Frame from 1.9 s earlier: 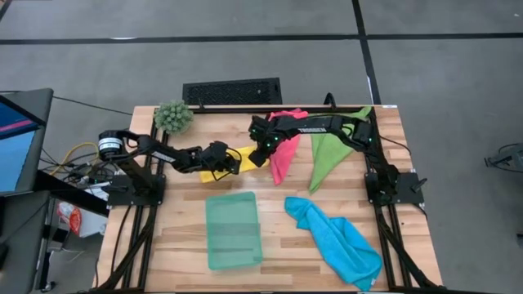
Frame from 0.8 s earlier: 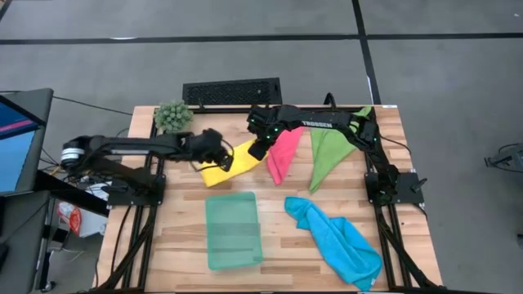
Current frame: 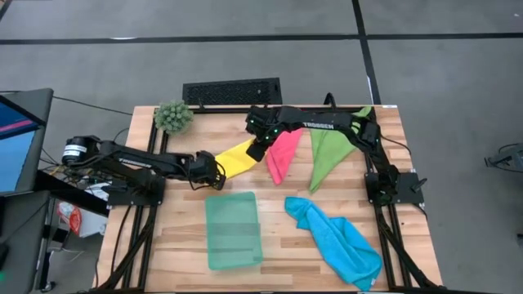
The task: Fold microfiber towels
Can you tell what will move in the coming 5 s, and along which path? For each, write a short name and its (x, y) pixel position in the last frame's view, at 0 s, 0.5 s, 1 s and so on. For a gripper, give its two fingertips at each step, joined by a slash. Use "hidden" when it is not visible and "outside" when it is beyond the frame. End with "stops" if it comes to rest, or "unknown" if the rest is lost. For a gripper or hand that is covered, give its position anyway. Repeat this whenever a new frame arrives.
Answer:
robot's left gripper: (217, 175)/(217, 175) (227, 179)/(227, 179) (232, 177)/(232, 177) (232, 172)/(232, 172) (209, 178)/(209, 178) (212, 184)/(212, 184) (222, 184)/(222, 184) (223, 183)/(223, 183) stops
robot's right gripper: (257, 149)/(257, 148) (255, 150)/(256, 149) (244, 159)/(245, 158) (241, 157)/(242, 156) (243, 155)/(243, 154) (242, 153)/(243, 153) (239, 157)/(239, 156) (234, 161)/(235, 159) (232, 164)/(235, 158) (245, 169)/(246, 159) (248, 179)/(245, 169)

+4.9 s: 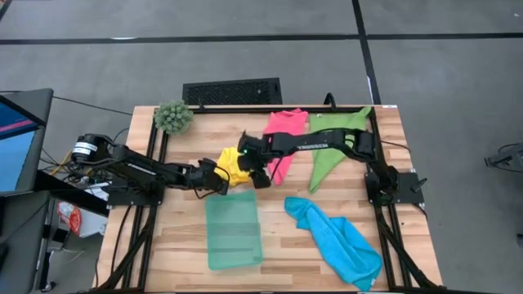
robot's left gripper: (224, 180)/(224, 180) (224, 178)/(224, 178) (224, 178)/(224, 178) (224, 178)/(224, 178) (224, 177)/(224, 177) (226, 177)/(226, 177) (226, 177)/(226, 177) (226, 177)/(226, 177) (227, 174)/(227, 174) (236, 179)/(236, 179) (215, 168)/(215, 168)
robot's right gripper: (249, 177)/(246, 168) (249, 180)/(245, 171) (249, 175)/(249, 175) (238, 165)/(238, 164) (248, 181)/(246, 175) (247, 187)/(243, 175) (250, 182)/(248, 175) (248, 172)/(248, 172) (236, 164)/(236, 163) (236, 170)/(236, 169) (239, 165)/(239, 164)

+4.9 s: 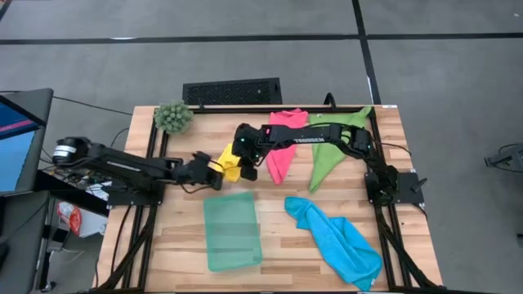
robot's left gripper: (222, 173)/(222, 173) (216, 171)/(216, 171) (223, 176)/(223, 176) (224, 177)/(224, 177) (225, 176)/(225, 176) (229, 176)/(229, 176) (225, 168)/(225, 168) (235, 175)/(235, 175) (231, 180)/(231, 180) stops
robot's right gripper: (239, 166)/(239, 165) (236, 165)/(236, 164) (232, 166)/(232, 165) (231, 168)/(231, 166) (230, 171)/(231, 165) (236, 157)/(238, 151) (244, 170)/(244, 167) (240, 165)/(240, 162) (246, 153)/(247, 150) (238, 153)/(240, 141) (236, 150)/(240, 141)

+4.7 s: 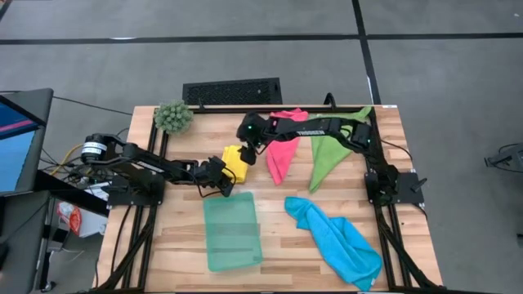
yellow microfiber towel: (235, 164) (235, 167) (236, 170) (236, 172) (236, 172) (236, 172) (236, 172) (233, 169) (237, 160) (228, 195) (232, 221)
robot's left gripper: (230, 180)/(230, 180) (229, 181)/(229, 181) (229, 185)/(229, 185) (227, 181)/(227, 181) (230, 143)/(233, 149) (227, 153)/(234, 161) (227, 160)/(236, 168) (229, 166)/(231, 168) (236, 154)/(236, 154) (226, 182)/(226, 182) (236, 219)/(236, 219)
robot's right gripper: (238, 152)/(241, 142) (239, 146)/(242, 136) (252, 152)/(256, 144) (254, 152)/(258, 144) (278, 142)/(282, 132) (297, 130)/(305, 119) (304, 138)/(311, 127) (303, 143)/(310, 131) (310, 140)/(317, 128) (326, 131)/(333, 119) (332, 137)/(338, 125)

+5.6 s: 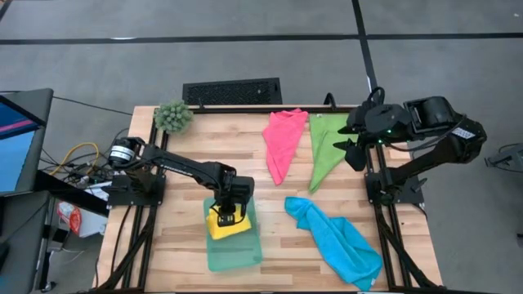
yellow microfiber towel: (228, 220) (230, 217) (231, 214) (231, 214) (231, 213) (231, 213) (231, 213) (231, 213) (231, 213) (231, 208) (227, 201)
translucent green plastic tray: (233, 232) (233, 232) (233, 232) (233, 232) (233, 232) (233, 232) (233, 232) (233, 232) (233, 232) (232, 225) (229, 217)
robot's left gripper: (231, 213)/(231, 214) (234, 201)/(235, 208) (230, 195)/(231, 204) (226, 209)/(227, 219) (226, 209)/(228, 219) (224, 211)/(225, 220) (219, 211)/(221, 220) (220, 204)/(223, 213) (221, 199)/(224, 208) (222, 193)/(225, 201) (217, 185)/(219, 193)

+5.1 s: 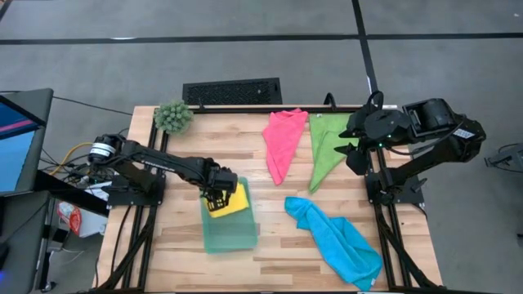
yellow microfiber towel: (226, 199) (226, 199) (226, 199) (226, 199) (226, 201) (225, 205) (225, 209) (214, 214) (206, 218) stops
translucent green plastic tray: (228, 215) (228, 215) (228, 215) (228, 215) (228, 216) (227, 222) (226, 228) (219, 231) (213, 233) stops
robot's left gripper: (215, 184)/(217, 193) (212, 181)/(215, 190) (240, 174)/(244, 182) (266, 175)/(269, 183) (243, 176)/(246, 184) (228, 186)/(232, 194) (258, 177)/(262, 185) (244, 197)/(246, 202) (218, 187)/(219, 190) (232, 150)/(237, 156) (253, 128)/(262, 133)
robot's right gripper: (335, 149)/(339, 136) (335, 149)/(339, 135) (332, 145)/(337, 131) (330, 144)/(336, 131) (330, 144)/(336, 131) (331, 145)/(336, 131) (331, 145)/(336, 131) (325, 147)/(330, 133) (303, 160)/(308, 146) (303, 150)/(308, 136) (314, 131)/(322, 119)

